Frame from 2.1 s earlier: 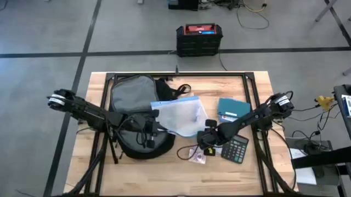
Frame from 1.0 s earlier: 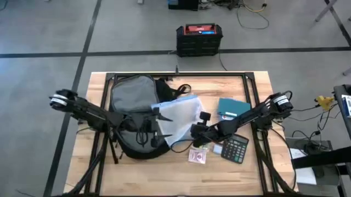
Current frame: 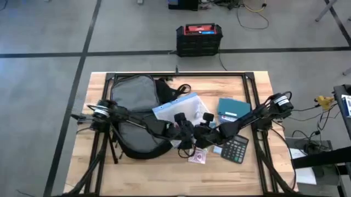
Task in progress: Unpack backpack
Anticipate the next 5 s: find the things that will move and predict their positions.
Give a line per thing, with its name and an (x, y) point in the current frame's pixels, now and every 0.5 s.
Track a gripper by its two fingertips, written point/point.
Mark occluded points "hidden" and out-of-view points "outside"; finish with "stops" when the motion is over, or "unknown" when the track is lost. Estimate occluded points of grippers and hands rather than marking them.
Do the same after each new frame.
white mesh zipper pouch with blue trim: (184, 119) (184, 118) (184, 116) (187, 115) (190, 117) (189, 119) (188, 120) (188, 120) (188, 118) (190, 116) (191, 116)
left gripper: (202, 129)/(200, 142) (194, 128)/(193, 134) (196, 124)/(196, 126) (202, 123)/(202, 124) (205, 130)/(205, 132) (207, 135)/(207, 137) (206, 137)/(206, 139) (203, 134)/(203, 136) (203, 127)/(203, 129) (204, 124)/(204, 125) (205, 123)/(205, 125)
right gripper: (192, 131)/(192, 134) (195, 131)/(195, 136) (202, 132)/(203, 137) (207, 126)/(208, 130) (206, 127)/(207, 131) (201, 128)/(202, 132) (199, 128)/(200, 132) (198, 129)/(199, 136) (206, 140)/(206, 147) (210, 145)/(209, 153) (208, 143)/(207, 152)

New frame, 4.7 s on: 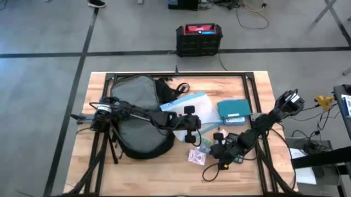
green patterned packet: (205, 146) (205, 146) (206, 147) (206, 147) (204, 141) (202, 135) (203, 134) (204, 135) (203, 131) (203, 124) (203, 120)
left gripper: (205, 123)/(205, 125) (206, 123)/(206, 125) (206, 123)/(206, 124) (205, 124)/(205, 126) (205, 125)/(205, 127) (204, 126)/(204, 127) (203, 128)/(203, 129) (203, 129)/(203, 131) stops
right gripper: (210, 146)/(208, 154) (207, 142)/(206, 152) (205, 138)/(203, 149) (202, 142)/(202, 149) (200, 135)/(200, 139) (199, 130)/(199, 134) (200, 134)/(200, 138) (202, 136)/(202, 140) (201, 140)/(201, 145) (202, 146)/(202, 153) (201, 149)/(201, 159)

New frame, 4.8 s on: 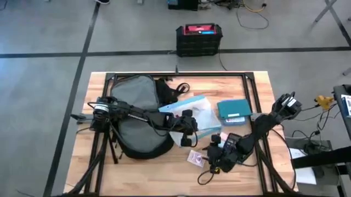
white mesh zipper pouch with blue trim: (190, 120) (190, 120) (189, 121) (189, 122) (190, 125) (191, 126) (192, 129) (192, 131) (192, 131) (191, 131) (189, 130)
pink patterned packet: (197, 158) (197, 158) (196, 157) (196, 154) (194, 142) (197, 137) stops
green patterned packet: (203, 120) (203, 120) (203, 120) (203, 120) (203, 122) (203, 124) (203, 126) stops
light blue small pad: (220, 143) (220, 143) (220, 143) (220, 143) hidden (220, 143) (219, 145) (218, 147) (218, 147) (214, 152) (203, 147)
left gripper: (201, 129)/(201, 131) (200, 130)/(200, 132) (200, 132)/(200, 133) (199, 133)/(199, 135) (199, 135)/(199, 137) (198, 137)/(198, 139) (199, 141)/(199, 143) (200, 144)/(200, 146) stops
right gripper: (202, 149)/(202, 158) (200, 150)/(199, 160) (198, 150)/(196, 162) (195, 149)/(194, 159) (194, 139)/(193, 144) (203, 139)/(202, 151) (212, 140)/(210, 151) (219, 141)/(216, 151) (219, 143)/(216, 151) (214, 148)/(212, 157) (203, 143)/(201, 152)

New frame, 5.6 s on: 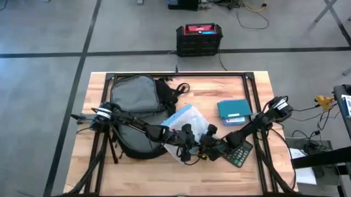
pale pink small pad: hidden hidden hidden (226, 141) (225, 143) (222, 148) (220, 151) (217, 153) (215, 156) (204, 146) hidden
right gripper: (195, 143)/(194, 152) (203, 140)/(199, 150) (205, 149)/(204, 160) (204, 147)/(202, 154) (218, 146)/(211, 165) (221, 146)/(216, 159) (222, 146)/(218, 157) (219, 149)/(215, 158) (216, 151)/(213, 160) (205, 141)/(203, 150) (207, 139)/(202, 152)

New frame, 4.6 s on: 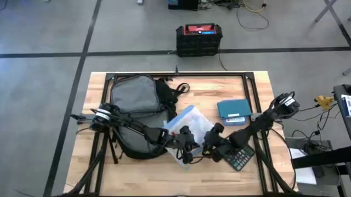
white mesh zipper pouch with blue trim: (190, 136) (190, 136) (190, 137) (189, 138) (188, 140) stops
left gripper: (200, 145)/(200, 147) (200, 146)/(200, 148) (199, 149)/(199, 151) (197, 150)/(197, 152) (197, 152)/(197, 154) stops
right gripper: (203, 138)/(200, 148) (208, 140)/(203, 153) (204, 143)/(203, 149) (202, 154)/(202, 157) (198, 148)/(198, 151) (209, 155)/(209, 159) (202, 158)/(202, 162) (194, 159)/(193, 162) (195, 162)/(195, 165) (201, 155)/(202, 159) (229, 140)/(232, 146)

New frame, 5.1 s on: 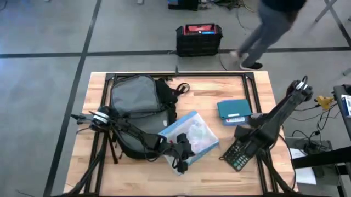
white mesh zipper pouch with blue trim: (189, 141) (189, 141) (190, 141) (190, 142) (190, 139) (191, 135) (192, 131) (194, 131) (195, 130) (196, 129) (197, 127)
black calculator: (239, 155) (239, 155) (239, 155) (238, 159) (231, 158) (221, 153) (211, 148) (206, 143) (201, 134) (198, 124) (197, 119)
pink patterned packet: (199, 138) (199, 138) (200, 138) (200, 138) (200, 136) (201, 133) (202, 129) hidden hidden hidden hidden
left gripper: (196, 154)/(196, 155) (197, 154)/(197, 155) (198, 153)/(198, 155) (197, 154)/(197, 155) (197, 150)/(197, 152) (198, 144)/(198, 146) (199, 138)/(199, 140) (201, 138)/(201, 139) (202, 137)/(202, 139) (199, 137)/(199, 141) (194, 139)/(195, 145)
right gripper: (234, 137)/(237, 144) (231, 135)/(239, 142) (228, 133)/(241, 139) (229, 140)/(237, 144) (226, 143)/(230, 146) (221, 143)/(223, 146) (215, 143)/(216, 146) (206, 141)/(207, 144) (201, 140)/(203, 144) (201, 145)/(203, 153) (197, 149)/(197, 158)

